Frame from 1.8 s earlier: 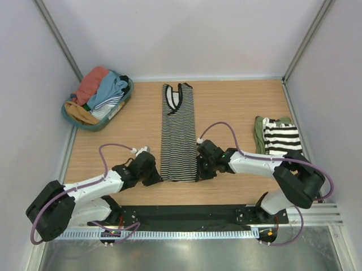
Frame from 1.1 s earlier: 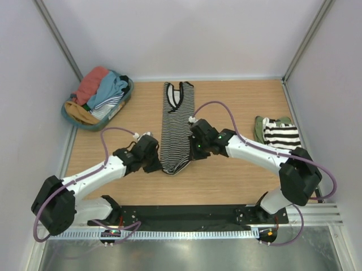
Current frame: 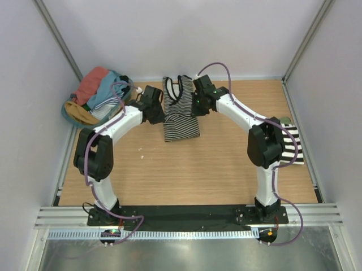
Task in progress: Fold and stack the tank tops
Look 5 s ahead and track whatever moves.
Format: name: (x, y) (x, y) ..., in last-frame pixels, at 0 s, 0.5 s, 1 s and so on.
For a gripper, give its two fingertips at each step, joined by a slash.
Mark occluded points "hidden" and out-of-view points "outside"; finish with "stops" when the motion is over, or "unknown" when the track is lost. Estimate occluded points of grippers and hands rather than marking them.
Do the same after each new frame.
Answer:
black-and-white thin-striped tank top: (180, 110) (180, 106) (180, 106) (180, 106) (181, 108) (183, 113) (186, 120) (188, 128) stops
robot's left gripper: (163, 120)/(163, 120) (164, 113)/(164, 113) (157, 110)/(168, 104) (158, 121)/(168, 115) (162, 136)/(169, 132) (169, 134)/(170, 133) (169, 156)/(176, 154) (164, 137)/(175, 134) (163, 141)/(173, 137) (167, 139)/(172, 137) (171, 136)/(171, 136)
robot's right gripper: (193, 116)/(193, 116) (191, 107)/(191, 107) (188, 101)/(200, 103) (192, 117)/(203, 119) (195, 130)/(200, 131) (197, 133)/(197, 133) (203, 154)/(209, 155) (204, 139)/(211, 140) (199, 132)/(207, 133) (200, 134)/(202, 134) (200, 134)/(200, 134)

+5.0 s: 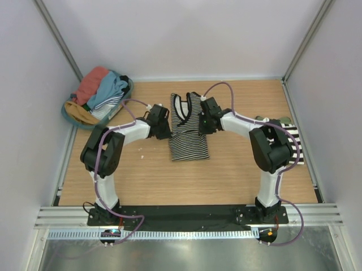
black-and-white thin-striped tank top: (188, 128) (189, 127) (189, 126) (189, 122) (188, 118) (188, 118) (188, 118) (193, 123) (193, 137) stops
robot's left gripper: (171, 136)/(171, 136) (173, 129)/(173, 129) (175, 126)/(175, 126) (177, 117)/(177, 117) (171, 118)/(173, 118) (161, 123)/(171, 119) (171, 146)/(179, 144) (179, 151)/(179, 151) (174, 165)/(179, 164) (163, 150)/(176, 147) (169, 142)/(178, 140)
robot's right gripper: (200, 134)/(200, 134) (202, 130)/(202, 130) (206, 126)/(206, 126) (204, 117)/(204, 117) (203, 116)/(205, 116) (201, 123)/(211, 125) (203, 140)/(211, 142) (209, 150)/(209, 150) (207, 167)/(217, 168) (206, 150)/(215, 151) (202, 145)/(209, 145)

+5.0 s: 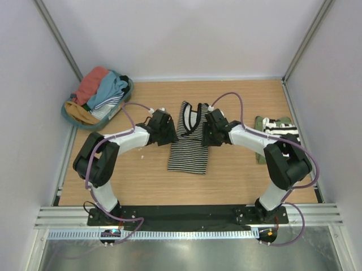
black-and-white thin-striped tank top: (192, 139) (192, 137) (189, 141) (189, 141) (189, 141) (188, 139) (187, 132) (186, 128) (186, 122) (186, 119) (186, 114)
robot's left gripper: (169, 142)/(178, 140) (176, 142)/(176, 142) (170, 148)/(173, 146) (170, 144)/(177, 141) (170, 148)/(174, 146) (171, 143)/(171, 143) (171, 132)/(171, 132) (168, 122)/(169, 122) (168, 117)/(168, 117) (168, 113)/(168, 113) (164, 110)/(175, 105)
robot's right gripper: (202, 144)/(209, 144) (207, 141)/(207, 141) (205, 141)/(205, 141) (205, 141)/(205, 141) (204, 141)/(204, 141) (204, 139)/(204, 139) (202, 126)/(202, 126) (200, 121)/(200, 121) (202, 115)/(202, 115) (202, 110)/(202, 110) (196, 107)/(207, 110)

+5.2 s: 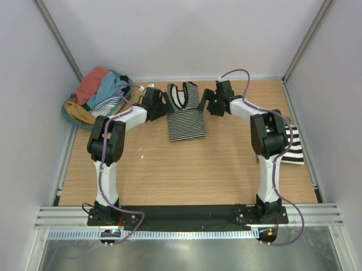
black-and-white thin-striped tank top: (186, 112) (186, 112) (186, 112) (186, 113) (186, 115) (186, 116) (186, 121) (189, 133) (190, 138) (190, 138) (193, 136)
robot's left gripper: (160, 116)/(173, 110) (163, 130)/(173, 125) (167, 139)/(176, 135) (170, 136)/(176, 133) (170, 140)/(177, 137) (173, 139)/(173, 139) (174, 152)/(174, 152) (168, 167)/(175, 166) (168, 172)/(176, 171) (176, 170)/(176, 170) (179, 155)/(179, 155)
robot's right gripper: (198, 109)/(210, 113) (199, 124)/(209, 127) (200, 133)/(207, 135) (199, 134)/(204, 136) (200, 135)/(202, 135) (202, 136)/(202, 136) (205, 150)/(205, 150) (205, 166)/(212, 167) (204, 172)/(213, 173) (206, 170)/(206, 170) (208, 159)/(208, 159)

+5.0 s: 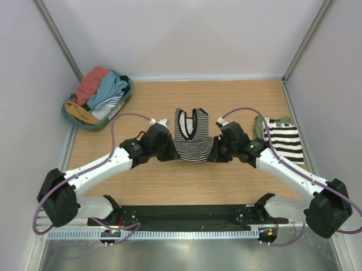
black-and-white thin-striped tank top: (193, 137) (190, 131) (190, 125) (191, 124) (196, 145) (197, 146) (197, 138) (197, 130) (198, 130) (200, 136) (201, 140)
robot's left gripper: (179, 156)/(179, 156) (175, 141)/(175, 141) (176, 126)/(176, 126) (175, 146)/(175, 146) (179, 171)/(179, 171) (183, 171)/(183, 171) (181, 151)/(182, 151) (181, 136)/(181, 136) (180, 139)/(181, 139) (183, 150)/(184, 150) (181, 142)/(182, 142)
robot's right gripper: (208, 160)/(208, 160) (205, 144)/(205, 144) (205, 129)/(205, 129) (207, 145)/(207, 145) (213, 174)/(213, 174) (216, 169)/(216, 169) (213, 149)/(213, 149) (211, 134)/(211, 134) (211, 136)/(211, 136) (218, 147)/(218, 147) (214, 142)/(214, 142)

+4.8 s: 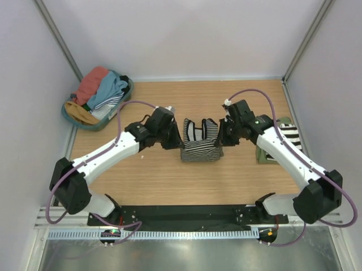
black-and-white thin-striped tank top: (201, 142) (201, 137) (202, 131) (202, 131) (203, 132) (203, 132) (203, 131) (199, 133) stops
robot's left gripper: (183, 146)/(184, 146) (182, 129)/(183, 128) (181, 115)/(192, 109) (188, 115)/(192, 113) (194, 117)/(195, 116) (183, 115)/(191, 111) (195, 136)/(200, 134) (184, 140)/(195, 136) (177, 136)/(190, 132) (172, 133)/(185, 129) (170, 133)/(183, 130)
robot's right gripper: (216, 145)/(216, 145) (212, 129)/(212, 129) (210, 113)/(221, 118) (212, 118)/(213, 119) (209, 139)/(209, 139) (215, 131)/(216, 132) (211, 121)/(211, 121) (214, 118)/(219, 122) (235, 120)/(249, 123) (253, 132)/(269, 130) (260, 135)/(267, 133)

